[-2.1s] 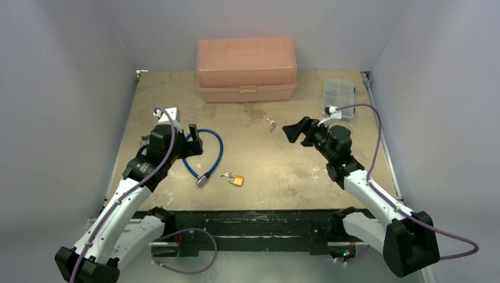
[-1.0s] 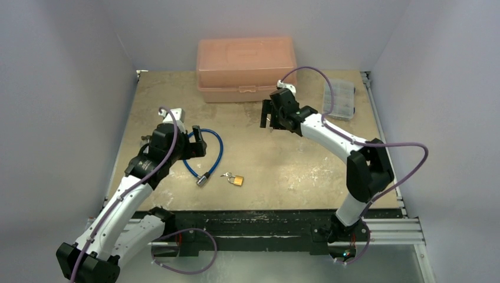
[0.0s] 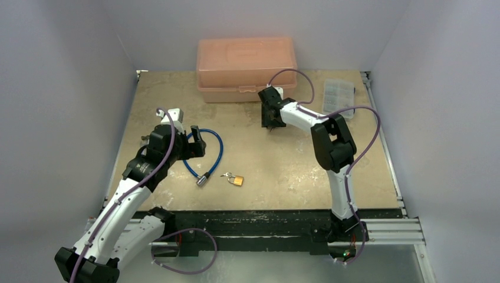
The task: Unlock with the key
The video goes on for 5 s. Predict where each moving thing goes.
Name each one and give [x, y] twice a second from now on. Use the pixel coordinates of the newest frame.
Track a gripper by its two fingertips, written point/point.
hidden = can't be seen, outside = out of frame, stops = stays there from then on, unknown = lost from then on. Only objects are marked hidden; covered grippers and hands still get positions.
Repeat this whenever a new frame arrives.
small keys on a ring: [271, 124] [272, 126] [274, 130] [267, 138] [261, 141] [260, 140] [258, 140] [254, 136] [253, 131] [253, 133] [249, 139]
robot's left gripper: [182, 145]/[205, 144] [181, 145]/[204, 143] [181, 145]/[204, 143] [182, 143]/[204, 142] [201, 138]/[218, 140] [218, 130]/[228, 136] [223, 134]/[228, 131] [216, 128]/[222, 135] [237, 135]/[243, 147] [247, 133]/[254, 147] [251, 134]/[256, 145]
robot's right gripper: [268, 125]/[279, 125] [273, 121]/[273, 121] [276, 128]/[276, 128] [266, 134]/[266, 134] [256, 132]/[256, 132] [257, 133]/[257, 133] [254, 133]/[254, 133] [252, 128]/[252, 128] [251, 122]/[252, 122] [250, 125]/[250, 125] [247, 131]/[247, 131]

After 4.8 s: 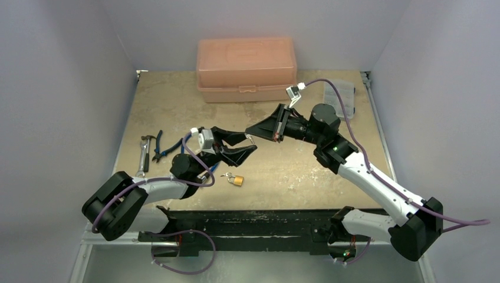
small keys on a ring: [250, 138] [248, 141] [248, 143] [248, 144] [248, 144] [248, 145] [249, 146] [253, 148] [244, 152] [244, 164] [246, 165]
robot's left gripper: [251, 134]/[256, 145] [251, 135]/[256, 145] [253, 140]/[254, 141] [249, 141]/[251, 146] [252, 143]/[254, 148] [252, 144]/[253, 146] [250, 147]/[250, 148] [249, 149]/[249, 149] [240, 156]/[241, 157] [240, 164]/[240, 165] [239, 168]/[240, 168]
robot's right gripper: [247, 129]/[247, 129] [246, 133]/[246, 133] [245, 135]/[245, 135] [245, 136]/[245, 136] [245, 136]/[245, 136] [245, 136]/[245, 136] [246, 137]/[246, 137] [252, 141]/[253, 141] [256, 150]/[267, 145] [258, 163]/[267, 149] [249, 170]/[252, 157]

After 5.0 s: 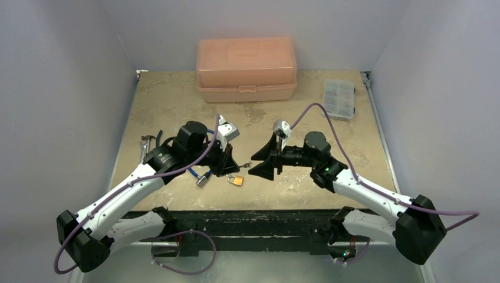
small keys on a ring: [246, 165] [245, 167] [244, 170] [244, 169] [250, 164] [266, 158] [271, 156] [274, 156] [277, 158] stops
robot's left gripper: [239, 168]/[240, 169] [239, 168]/[239, 168] [239, 168]/[240, 169] [238, 166]/[240, 170] [222, 152]/[236, 162] [208, 158]/[222, 161] [207, 168]/[218, 170] [212, 165]/[214, 165] [216, 156]/[218, 155] [219, 148]/[221, 147] [211, 145]/[230, 136]
robot's right gripper: [249, 171]/[251, 158] [242, 173]/[244, 163] [243, 168]/[243, 164] [243, 167]/[243, 167] [255, 154]/[255, 154] [272, 152]/[272, 152] [274, 152]/[274, 152] [278, 152]/[278, 152] [280, 153]/[280, 153] stops

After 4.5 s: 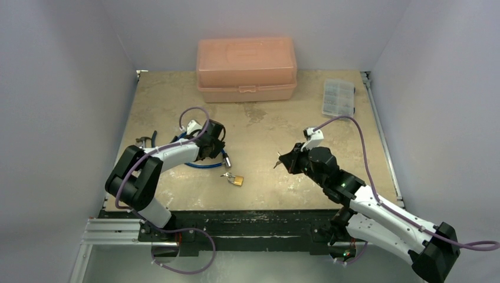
small keys on a ring: [279, 160] [276, 160] [273, 160] [277, 164] [278, 167] [279, 167] [278, 168] [278, 168] [277, 167] [274, 163] [268, 166]
blue cable lock: [203, 150] [203, 150] [203, 151] [203, 151] [203, 151] [205, 154] [214, 168] [217, 166] [221, 166] [224, 167] [231, 165]
robot's left gripper: [219, 149]/[221, 146] [211, 143]/[230, 134] [219, 122]/[233, 138] [222, 137]/[221, 153] [227, 145]/[223, 159] [229, 151]/[226, 159] [235, 150]/[232, 159] [238, 153]/[237, 154] [241, 155]/[240, 157] [247, 151]/[246, 152] [250, 148]/[250, 149]
robot's right gripper: [281, 157]/[282, 156] [281, 157]/[281, 157] [277, 156]/[277, 156] [279, 161]/[280, 161] [281, 163]/[281, 163] [282, 164]/[282, 164] [281, 165]/[281, 165] [281, 165]/[281, 165] [281, 164]/[281, 164] [279, 160]/[280, 160] [268, 162]/[269, 162]

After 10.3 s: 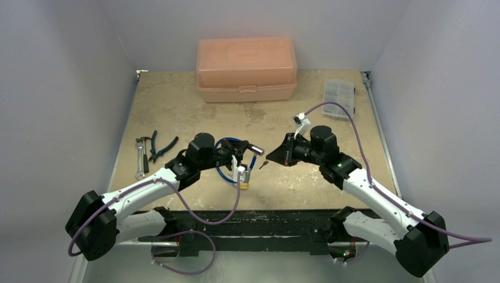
small keys on a ring: [264, 161] [265, 162] [265, 162] [264, 161] [263, 160] [262, 159] [262, 159] [263, 160] [264, 160] [262, 157] [258, 151]
blue cable lock: [237, 160] [237, 161] [238, 161] [238, 161] [237, 161] [237, 161] [237, 161] [237, 161] [236, 161] [234, 160] [230, 153]
robot's left gripper: [248, 144]/[248, 146] [248, 145]/[248, 146] [248, 145]/[248, 147] [248, 145]/[247, 146] [247, 145]/[247, 147] [247, 145]/[247, 147] [247, 145]/[247, 147] [247, 145]/[247, 146] [247, 145]/[247, 146] [245, 144]/[245, 145] [241, 137]/[241, 139]
robot's right gripper: [268, 156]/[268, 156] [267, 156]/[268, 156] [268, 155]/[268, 155] [266, 156]/[266, 156] [265, 155]/[265, 155] [263, 154]/[263, 154] [261, 156]/[269, 150] [265, 156]/[268, 154] [265, 155]/[265, 155] [263, 153]/[263, 153] [259, 147]/[259, 147]

